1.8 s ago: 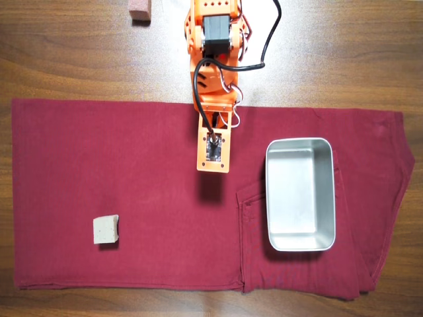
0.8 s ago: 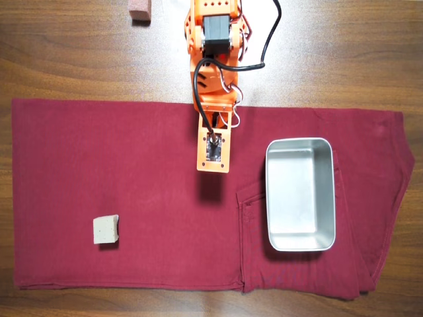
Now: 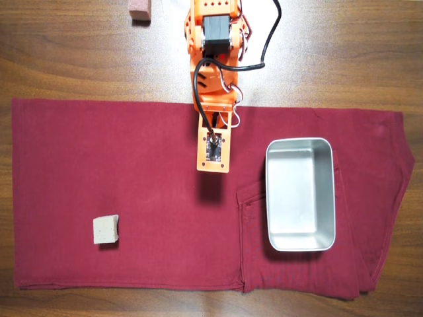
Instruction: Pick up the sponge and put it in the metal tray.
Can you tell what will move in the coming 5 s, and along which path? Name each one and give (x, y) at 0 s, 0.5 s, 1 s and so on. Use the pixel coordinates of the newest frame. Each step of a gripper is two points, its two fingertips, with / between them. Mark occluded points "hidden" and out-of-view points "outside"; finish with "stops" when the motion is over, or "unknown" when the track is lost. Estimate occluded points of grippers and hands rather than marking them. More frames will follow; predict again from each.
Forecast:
beige sponge: (106, 229) (106, 229) (106, 229) (106, 229) (106, 229) (106, 229) (106, 229) hidden hidden (106, 229) (177, 243)
orange robot gripper: (211, 142)/(217, 142) (211, 142)/(217, 142) (211, 142)/(217, 142) (211, 142)/(217, 142) (211, 142)/(217, 142) (211, 142)/(217, 142) (211, 142)/(220, 142) (119, 222)/(159, 245) (92, 235)/(129, 268) (92, 227)/(118, 257) (163, 242)/(190, 255)

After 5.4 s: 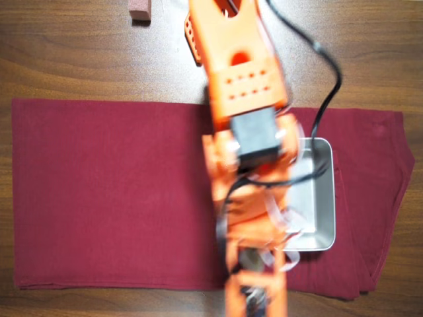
beige sponge: (254, 258) (307, 199) hidden (280, 184) stops
orange robot gripper: (239, 260)/(268, 260) (292, 204)/(321, 201) (267, 221)/(275, 220) (211, 176)/(217, 176) (208, 154)/(213, 155) (209, 141)/(215, 142) stops

